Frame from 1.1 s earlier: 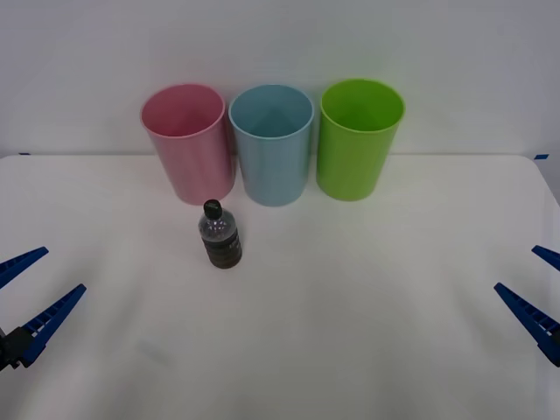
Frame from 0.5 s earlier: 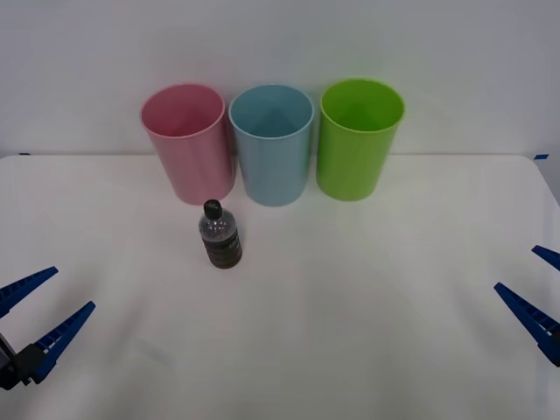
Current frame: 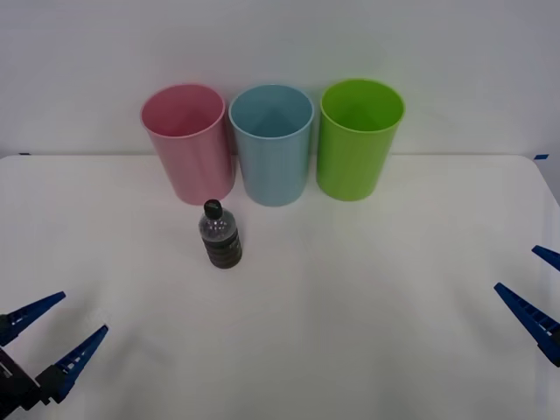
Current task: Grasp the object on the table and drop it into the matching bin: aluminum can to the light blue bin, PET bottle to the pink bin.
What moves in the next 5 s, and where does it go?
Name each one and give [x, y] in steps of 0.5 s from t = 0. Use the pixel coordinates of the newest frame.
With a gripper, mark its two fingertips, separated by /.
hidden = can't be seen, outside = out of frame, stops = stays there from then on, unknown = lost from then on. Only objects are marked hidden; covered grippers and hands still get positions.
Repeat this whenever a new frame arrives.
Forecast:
PET bottle with black cap: [220, 235] [220, 235] [220, 235] [220, 235] [220, 235] [220, 235] [220, 235] [220, 235] [194, 236] [155, 215] [123, 158]
robot's left gripper: [102, 329]/[63, 298] [147, 311]/[107, 284] [184, 290]/[143, 266] [210, 269]/[169, 248] [228, 251]/[189, 231] [245, 242]/[207, 222] [249, 242]/[215, 223] [234, 234]/[226, 230] [211, 233]/[203, 229] [175, 216]/[167, 211] [149, 160]/[140, 156]

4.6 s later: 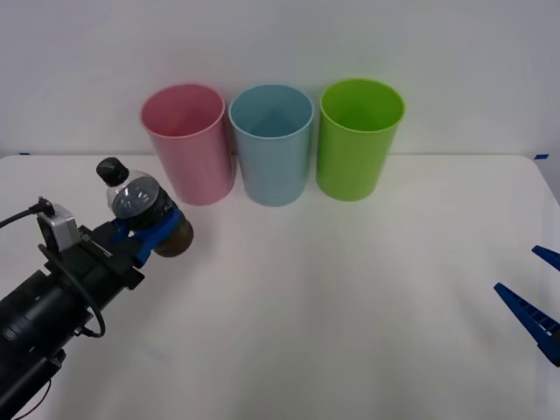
PET bottle with black cap: [147, 210] [117, 144] [109, 91] [120, 60] [143, 42] [155, 39] [170, 89] [185, 161] stops
robot's left gripper: [170, 206]/[161, 202] [143, 143]/[135, 140] [131, 84]/[122, 82] [139, 60]/[129, 58] [161, 46]/[151, 45] [176, 43]/[166, 41] [193, 44]/[151, 37] [187, 59]/[143, 51] [162, 85]/[120, 77] [130, 135]/[90, 120] [97, 208]/[60, 183]

